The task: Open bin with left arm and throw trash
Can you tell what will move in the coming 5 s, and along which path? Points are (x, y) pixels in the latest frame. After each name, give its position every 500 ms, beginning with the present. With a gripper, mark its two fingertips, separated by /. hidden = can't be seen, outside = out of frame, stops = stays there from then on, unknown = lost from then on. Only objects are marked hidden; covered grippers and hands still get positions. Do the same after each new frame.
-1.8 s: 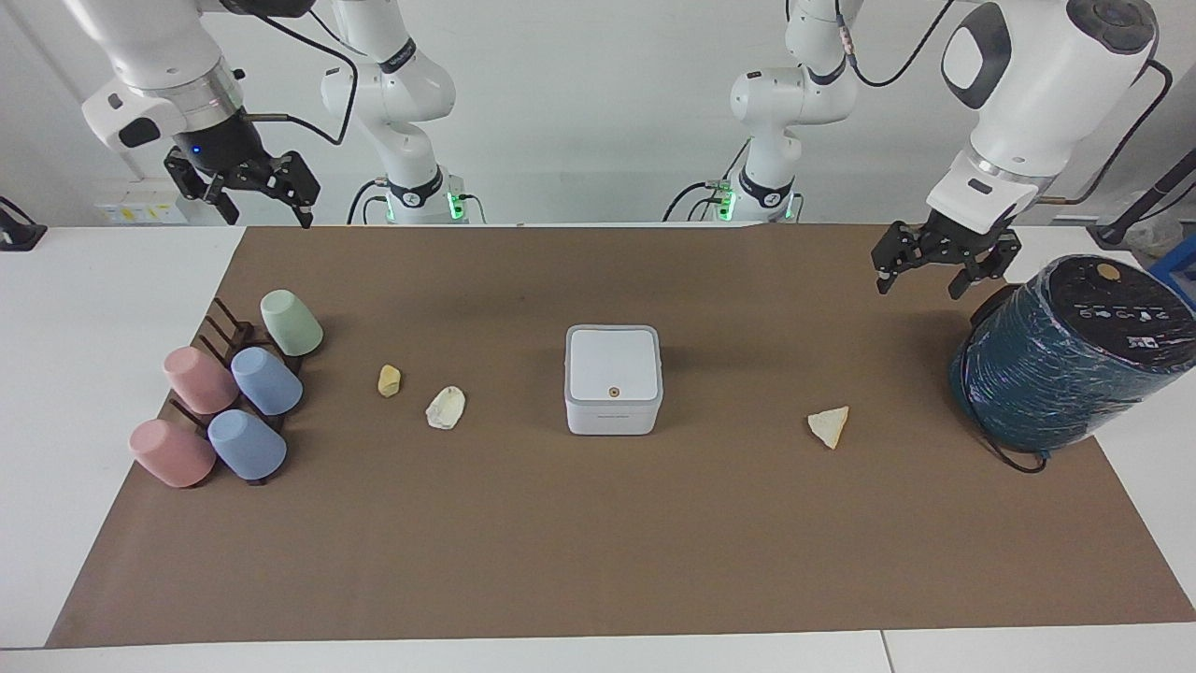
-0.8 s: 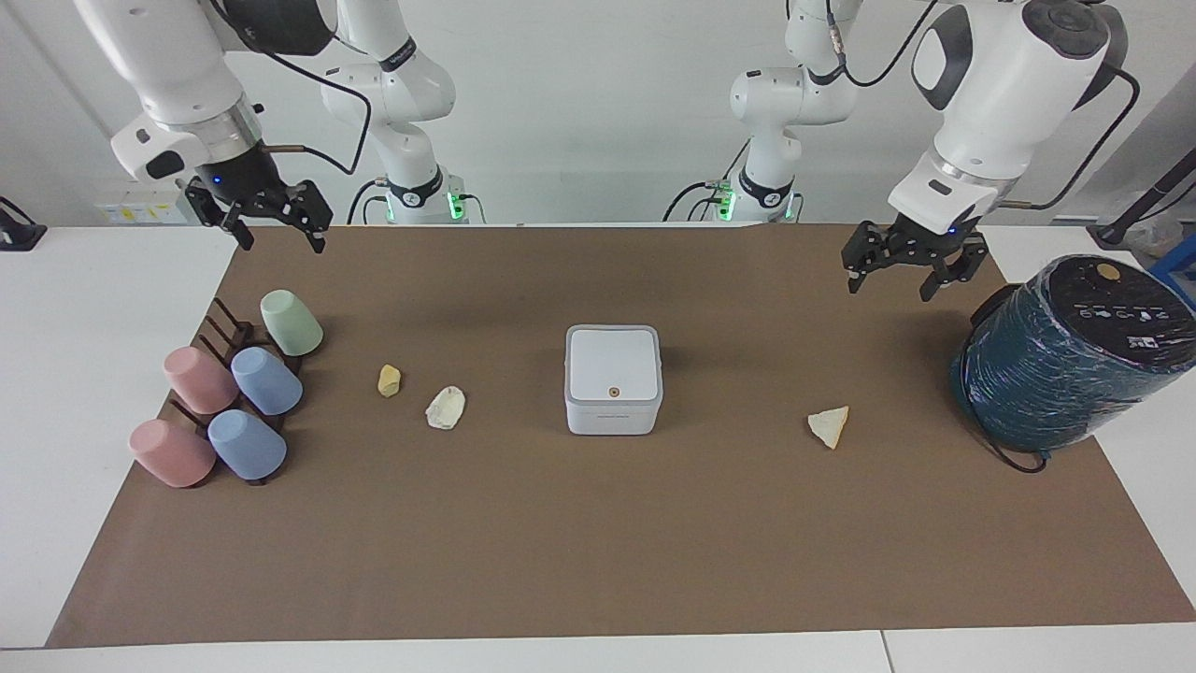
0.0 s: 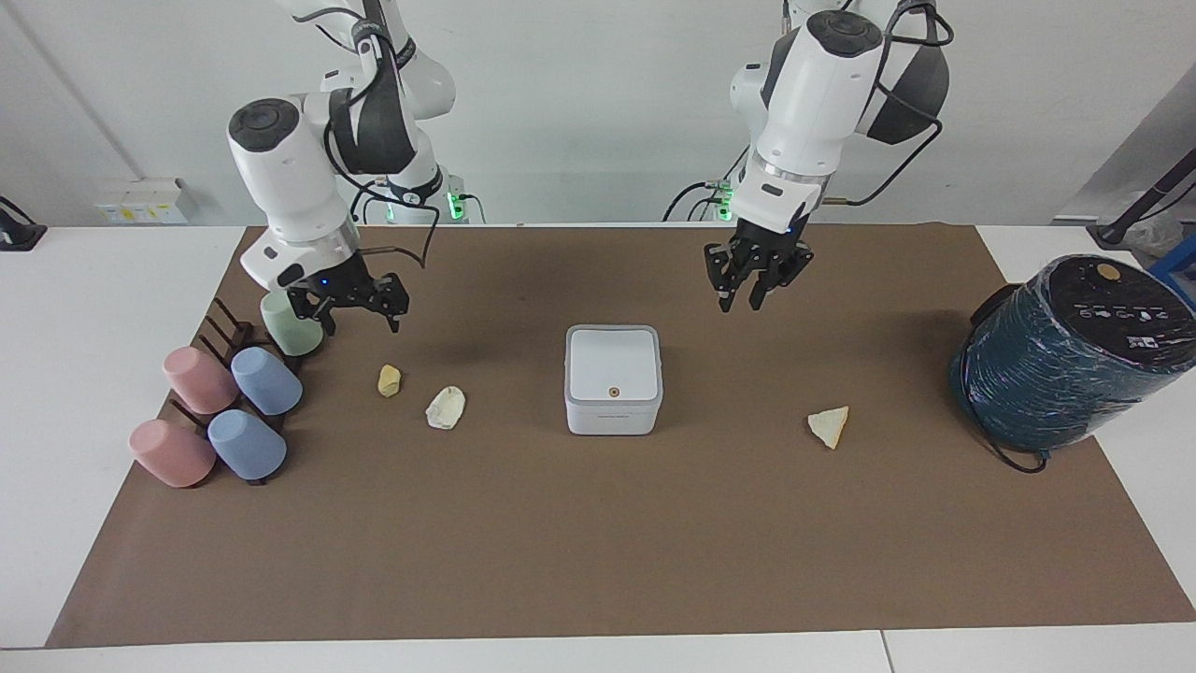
small yellow food scrap: (389, 380) (389, 380) (389, 380) (389, 380) (388, 380) (376, 370) (374, 322) (466, 320) (558, 348) (597, 365) (618, 382)
robot's left gripper: (724, 310)/(754, 307) (674, 355)/(675, 355) (643, 361)/(643, 361) (624, 367)/(625, 367) (609, 376)/(611, 375) (602, 377)/(607, 376) (642, 374)/(660, 369) (730, 395)/(752, 390) (760, 401)/(804, 398) (786, 409)/(838, 410) (811, 425)/(862, 423)
robot's right gripper: (335, 332)/(394, 330) (370, 373)/(424, 370) (362, 383)/(413, 378) (373, 386)/(411, 381) (390, 387)/(396, 386) (376, 376)/(381, 376) (372, 324)/(377, 324) (461, 320)/(466, 319) (568, 355)/(572, 355) (587, 369)/(607, 369) (572, 364)/(625, 366)

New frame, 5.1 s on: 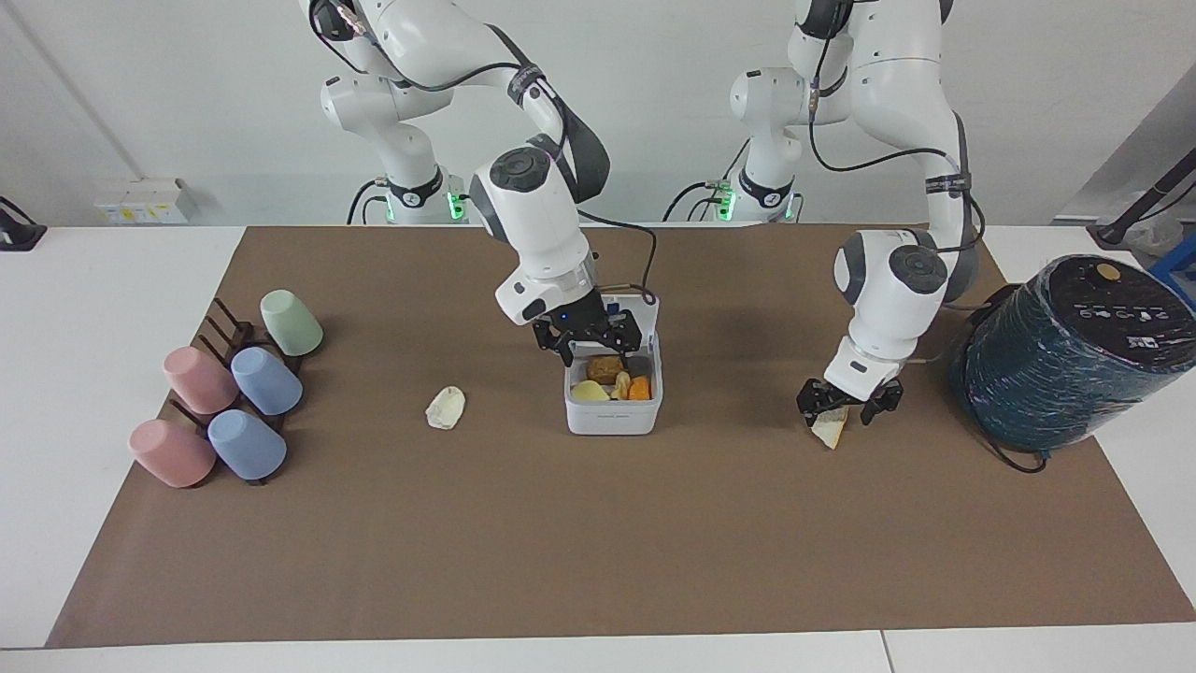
off-white crumpled scrap: (445, 408) (445, 408) (445, 408) (445, 408) (445, 408) (444, 408) (436, 394) (428, 358) (482, 342) (569, 365) (599, 386)
triangular bread piece: (830, 426) (832, 429) (842, 431) (844, 430) (778, 406) (695, 378) (645, 370) (624, 382) (619, 393) stops
robot's left gripper: (814, 425)/(865, 423) (807, 426)/(856, 424) (823, 432)/(843, 431) (830, 436)/(838, 435) (768, 406)/(776, 404) (659, 373)/(668, 370) (614, 369)/(628, 366) (585, 363)/(629, 354) (640, 377)/(691, 361) (749, 361)/(805, 347) (822, 354)/(884, 350)
robot's right gripper: (572, 364)/(625, 366) (542, 359)/(598, 362) (412, 378)/(469, 383) (401, 389)/(452, 396) (410, 394)/(454, 402) (432, 403)/(444, 406) (432, 399)/(433, 399) (416, 354)/(417, 354) (459, 328)/(460, 328) (579, 367)/(580, 367) (580, 373)/(604, 376)

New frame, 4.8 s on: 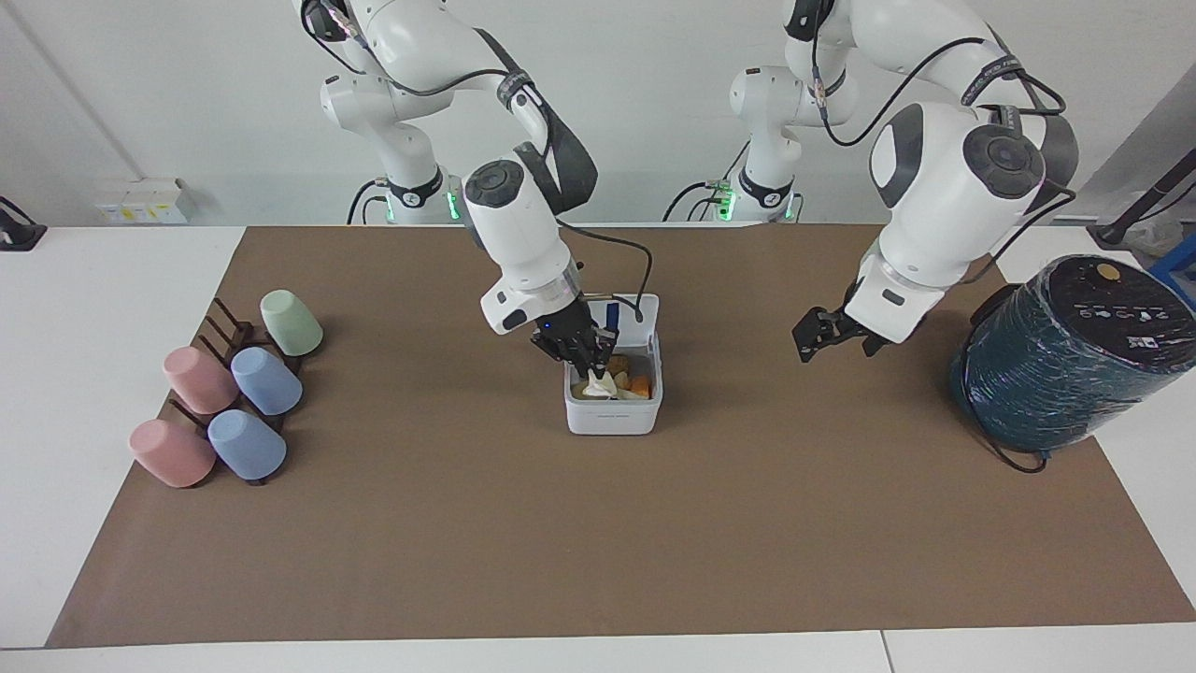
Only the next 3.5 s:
robot's left gripper: (806, 357)/(866, 351) (833, 342)/(897, 343) (846, 308)/(910, 310) (865, 278)/(929, 281) (865, 276)/(928, 278) (876, 283)/(942, 285) (882, 284)/(948, 286) (885, 284)/(952, 285)
robot's right gripper: (587, 375)/(599, 376) (559, 370)/(609, 373) (424, 355)/(486, 363) (311, 290)/(379, 299) (249, 232)/(317, 238) stops

